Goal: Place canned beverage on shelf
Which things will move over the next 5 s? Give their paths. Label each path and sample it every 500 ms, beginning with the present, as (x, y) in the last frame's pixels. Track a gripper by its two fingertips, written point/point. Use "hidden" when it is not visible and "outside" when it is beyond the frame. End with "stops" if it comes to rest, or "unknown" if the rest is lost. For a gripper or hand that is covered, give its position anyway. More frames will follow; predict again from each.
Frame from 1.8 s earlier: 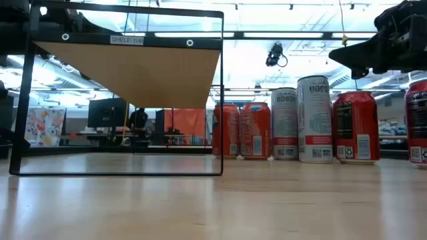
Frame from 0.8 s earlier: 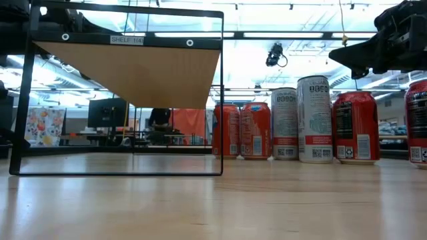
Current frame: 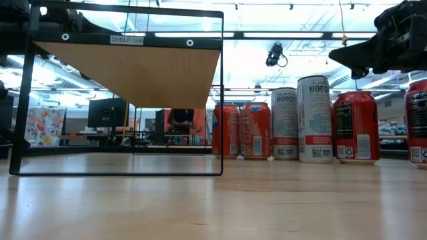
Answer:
robot's left gripper: (125, 40)/(124, 37) (125, 40)/(124, 37) (125, 40)/(124, 36) (124, 36)/(124, 32) (143, 17)/(142, 13) (187, 32)/(190, 20) (218, 51)/(222, 43) (233, 74)/(239, 68) (233, 93)/(234, 92) (232, 96)/(236, 96) (225, 107)/(228, 108)
robot's right gripper: (330, 55)/(328, 57) (330, 55)/(328, 57) (330, 55)/(328, 57) (330, 48)/(328, 50) (330, 33)/(328, 37) (324, 38)/(323, 41) (324, 58)/(321, 62) (329, 56)/(323, 63) (326, 58)/(321, 63) (325, 46)/(320, 52) (324, 49)/(319, 54)

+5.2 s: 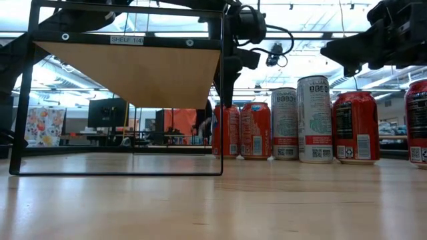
orange-red soda can: (226, 131) (226, 131) (228, 129) (235, 98) hidden hidden (146, 45) hidden hidden hidden hidden
robot's left gripper: (227, 107)/(228, 108) (227, 118)/(227, 120) (228, 112)/(229, 114) (231, 86)/(236, 85) (191, 60)/(197, 56) (182, 58)/(187, 54) (165, 46)/(170, 40) (143, 57)/(146, 54) (149, 68)/(152, 65) (157, 67)/(159, 66) (164, 59)/(164, 62)

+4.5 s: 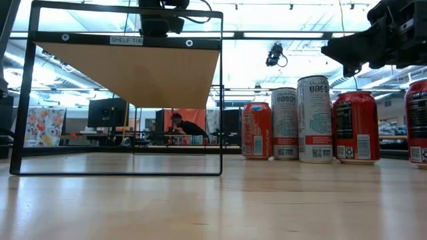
robot's left gripper: (157, 67)/(159, 66) (164, 59)/(164, 62) (204, 45)/(209, 42) (238, 77)/(244, 74) (246, 92)/(256, 93) (239, 102)/(249, 103) (239, 103)/(248, 103) (238, 102)/(251, 103) (255, 85)/(257, 79) (254, 104)/(255, 105) (249, 110)/(252, 110)

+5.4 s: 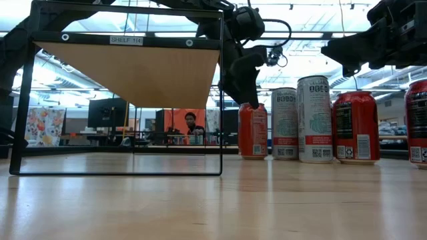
robot's left gripper: (247, 112)/(256, 109) (245, 109)/(257, 109) (251, 101)/(262, 99) (256, 103)/(254, 101) (255, 110)/(256, 108) (254, 107)/(253, 109) (256, 97)/(259, 97) (250, 106)/(255, 102) (258, 100)/(261, 101) (252, 102)/(258, 101) (248, 110)/(256, 106)

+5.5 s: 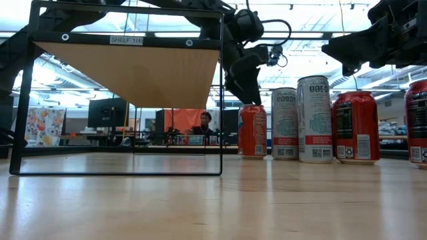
orange-red soda can: (252, 131) (253, 131) (253, 131) (252, 127) (231, 85) hidden hidden hidden hidden hidden hidden
robot's left gripper: (252, 108)/(260, 105) (253, 116)/(259, 113) (256, 123)/(260, 122) (256, 116)/(259, 115) (232, 78)/(237, 71) (205, 59)/(210, 53) (195, 67)/(201, 63) (196, 76)/(202, 72) (191, 78)/(197, 76) (199, 58)/(206, 56) (214, 49)/(219, 47)

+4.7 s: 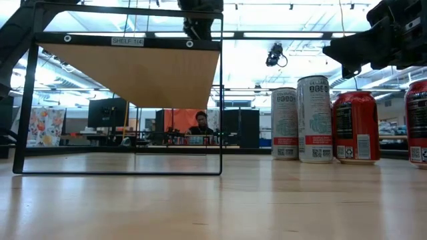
robot's left gripper: (206, 54)/(212, 52) (220, 46)/(226, 42) (248, 57)/(256, 50) (255, 57)/(264, 50) (275, 69)/(286, 60) (284, 80)/(296, 76) (273, 91)/(287, 90) (267, 87)/(283, 87) (274, 85)/(281, 81) (281, 96)/(288, 92) (281, 108)/(289, 104)

